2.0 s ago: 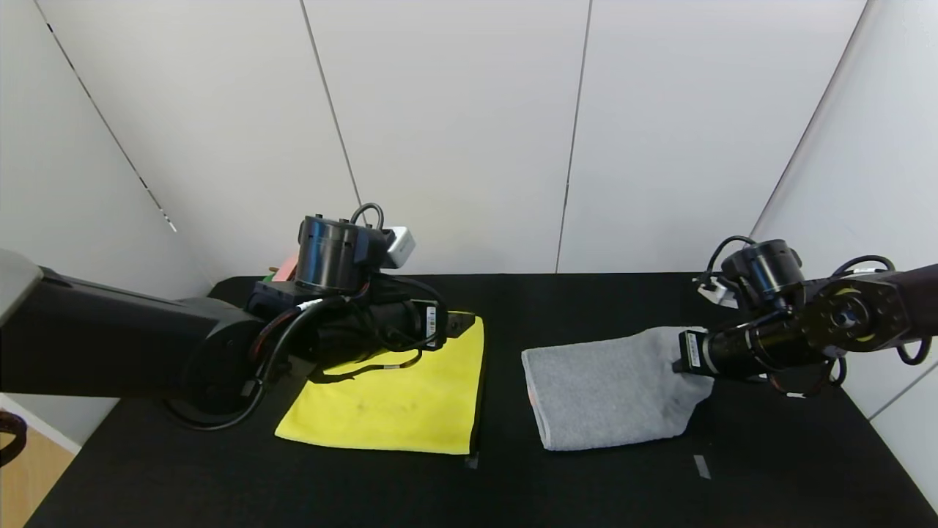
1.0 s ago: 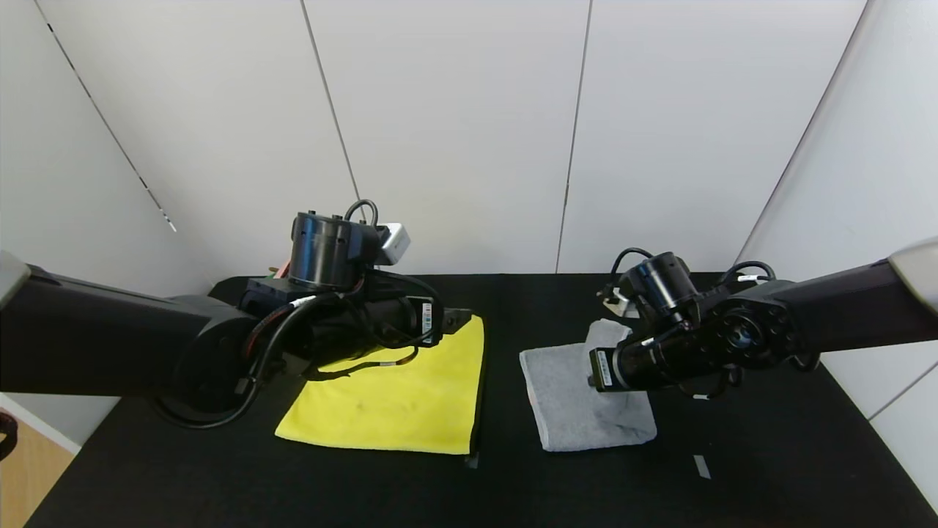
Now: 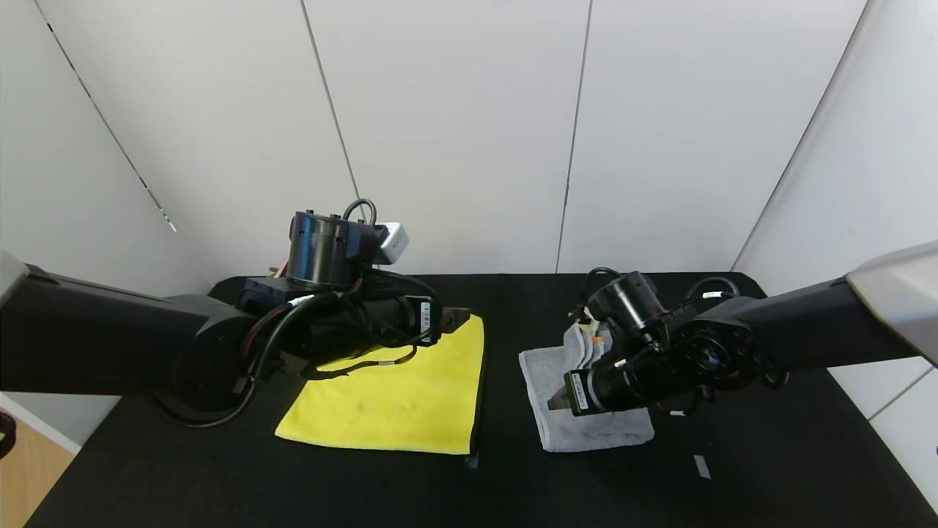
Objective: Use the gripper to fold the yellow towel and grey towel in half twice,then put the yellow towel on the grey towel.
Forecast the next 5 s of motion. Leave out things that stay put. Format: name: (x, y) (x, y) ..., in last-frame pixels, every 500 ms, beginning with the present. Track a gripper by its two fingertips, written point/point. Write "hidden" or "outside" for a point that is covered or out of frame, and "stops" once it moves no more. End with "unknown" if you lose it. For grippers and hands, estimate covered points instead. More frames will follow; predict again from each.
robot's left gripper: (401, 309)/(464, 313) (400, 308)/(463, 312) (400, 307)/(463, 312) (390, 302)/(452, 305) (336, 296)/(397, 295) (270, 341)/(333, 341) (243, 385)/(309, 383) (243, 412)/(307, 410) (264, 420)/(323, 420) (267, 424)/(324, 424) (272, 419)/(325, 420)
robot's right gripper: (556, 406)/(594, 402) (528, 416)/(579, 407) (516, 427)/(572, 414) (502, 412)/(560, 398) (475, 413)/(533, 397) (454, 406)/(511, 392) (443, 399)/(501, 394) (440, 410)/(499, 407) (443, 415)/(503, 411) stops

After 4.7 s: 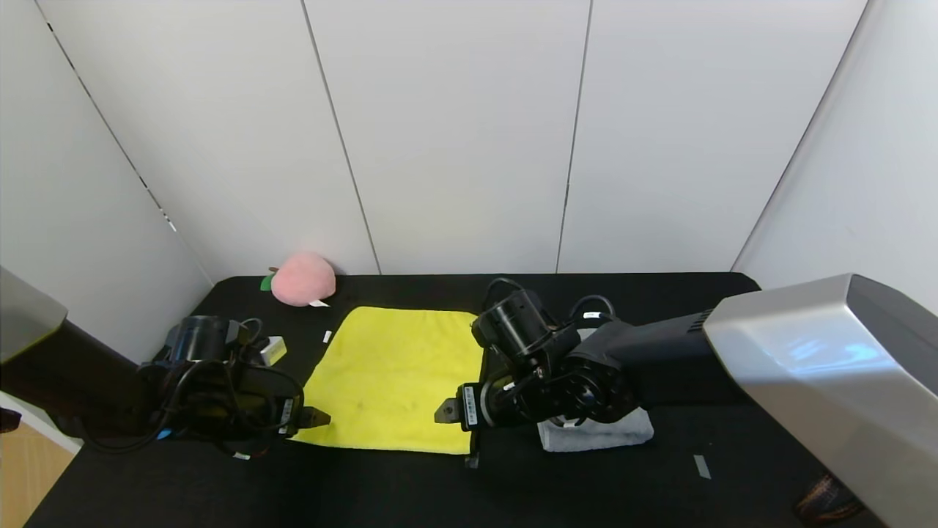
robot's left gripper: (268, 422)/(325, 422) (280, 420)/(319, 421) (301, 424)/(304, 424) (304, 418)/(307, 418) (319, 420)/(323, 421) (318, 417)/(321, 417) stops
robot's right gripper: (442, 417)/(503, 412) (441, 418)/(502, 412) (442, 418)/(502, 412) (441, 419)/(501, 414) (436, 434)/(497, 426) (426, 446)/(489, 433) (415, 450)/(478, 436) (428, 450)/(484, 438) (450, 450)/(458, 448) (453, 449)/(457, 448) (444, 451)/(470, 445)

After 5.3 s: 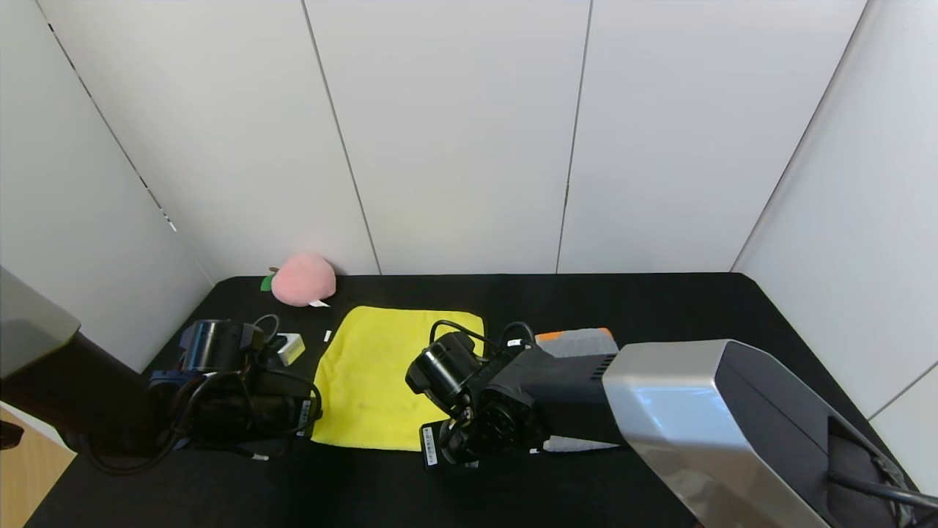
yellow towel: (393, 383) (393, 383) (393, 383) (393, 383) (393, 383) (391, 389) (386, 407) (381, 425) (379, 430) (382, 415) (384, 404)
robot's left gripper: (314, 415)/(317, 415) (314, 414)/(317, 414) (314, 414)/(317, 414) (313, 415)/(317, 415) (313, 415)/(317, 415) (307, 414)/(310, 415) (291, 439)/(295, 439) (270, 472)/(274, 473) (255, 488)/(260, 488) (261, 469)/(265, 469) (280, 426)/(284, 426)
robot's right gripper: (437, 451)/(477, 443) (435, 437)/(485, 429) (433, 435)/(486, 426) (442, 438)/(474, 433) (454, 439)/(458, 438) (463, 436)/(467, 435) (473, 444)/(477, 443) (479, 464)/(484, 463) (476, 472)/(482, 471) (474, 447)/(479, 446) (469, 418)/(474, 418)

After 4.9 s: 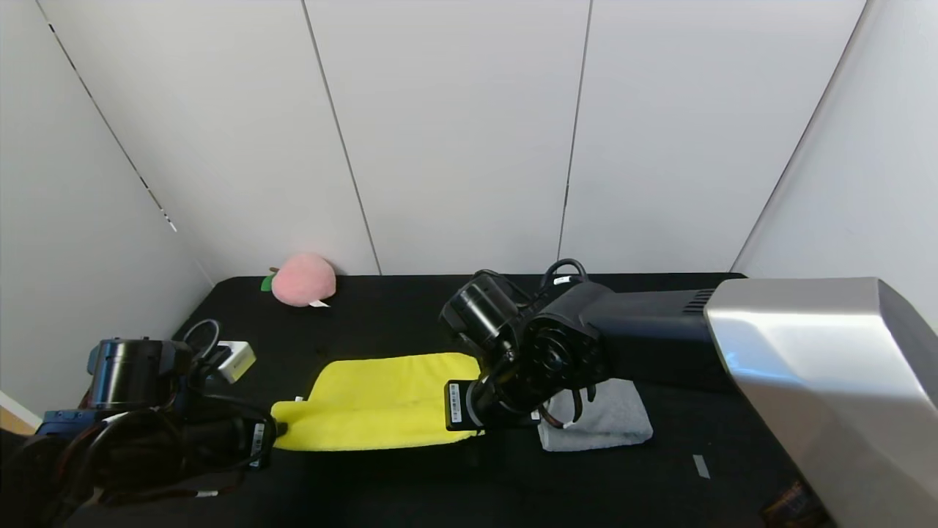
robot's left gripper: (276, 432)/(280, 432) (287, 413)/(291, 413) (292, 400)/(296, 400) (290, 383)/(312, 385) (283, 360)/(326, 364) (276, 353)/(326, 358) (265, 348)/(321, 352) (262, 348)/(319, 352) stops
robot's right gripper: (470, 426)/(475, 425) (467, 404)/(471, 403) (465, 394)/(469, 393) (457, 382)/(480, 380) (438, 364)/(480, 359) (438, 356)/(487, 351) (446, 363)/(498, 358) (446, 383)/(498, 376) (440, 391)/(494, 384) (441, 401)/(491, 393) (459, 406)/(469, 404)

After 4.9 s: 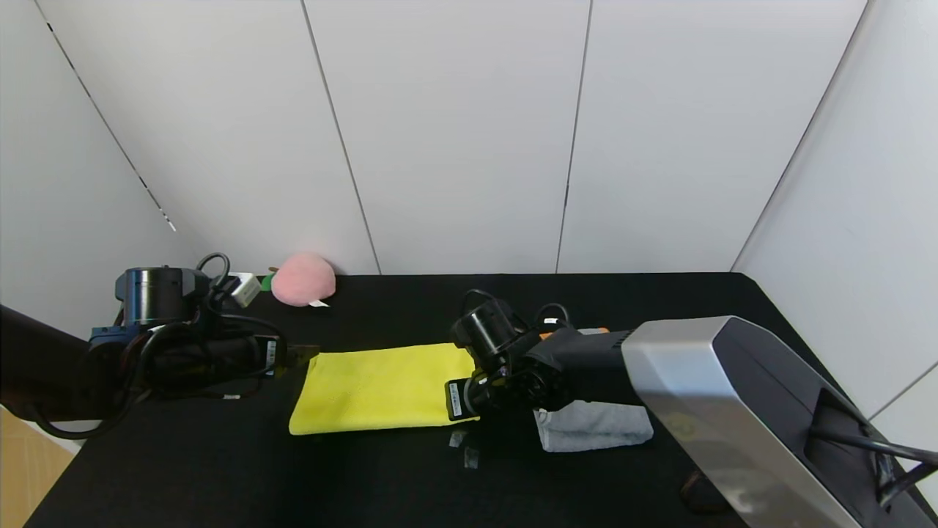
yellow towel: (387, 387) (387, 387) (404, 382) (445, 372) (478, 363) (487, 357) (475, 364) (463, 370) (455, 375) stops
robot's left gripper: (256, 348)/(314, 351) (255, 348)/(313, 351) (255, 350)/(313, 353) (256, 353)/(314, 356) (257, 355)/(314, 358) (260, 358)/(317, 361) (263, 363)/(320, 366) stops
robot's right gripper: (454, 406)/(476, 402) (462, 405)/(466, 404) (476, 383)/(480, 383) (515, 359)/(519, 359) (550, 345)/(555, 345) (549, 332)/(554, 332) (510, 331)/(515, 331) (461, 373)/(466, 372) (443, 392)/(448, 391) (423, 389)/(458, 382) (395, 390)/(444, 373)

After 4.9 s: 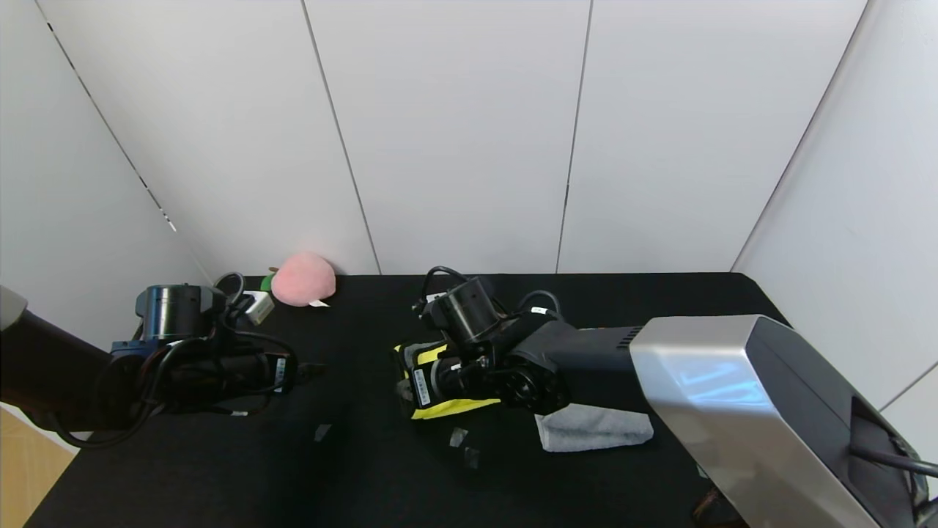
robot's left gripper: (264, 366)/(321, 370) (266, 366)/(323, 371) (291, 374)/(346, 372) (360, 389)/(409, 379) (391, 416)/(441, 412) (401, 409)/(448, 406) (403, 403)/(450, 401) (410, 403)/(456, 401) (412, 402)/(458, 399) (413, 402)/(456, 402) (429, 406)/(440, 406)
robot's right gripper: (403, 386)/(449, 372) (387, 395)/(441, 376) (436, 352)/(490, 342) (452, 345)/(505, 341) (452, 352)/(501, 346) (451, 360)/(500, 352) (450, 360)/(500, 352) (449, 362)/(499, 354) (454, 361)/(494, 354) (472, 358)/(476, 358) (473, 358)/(476, 358)

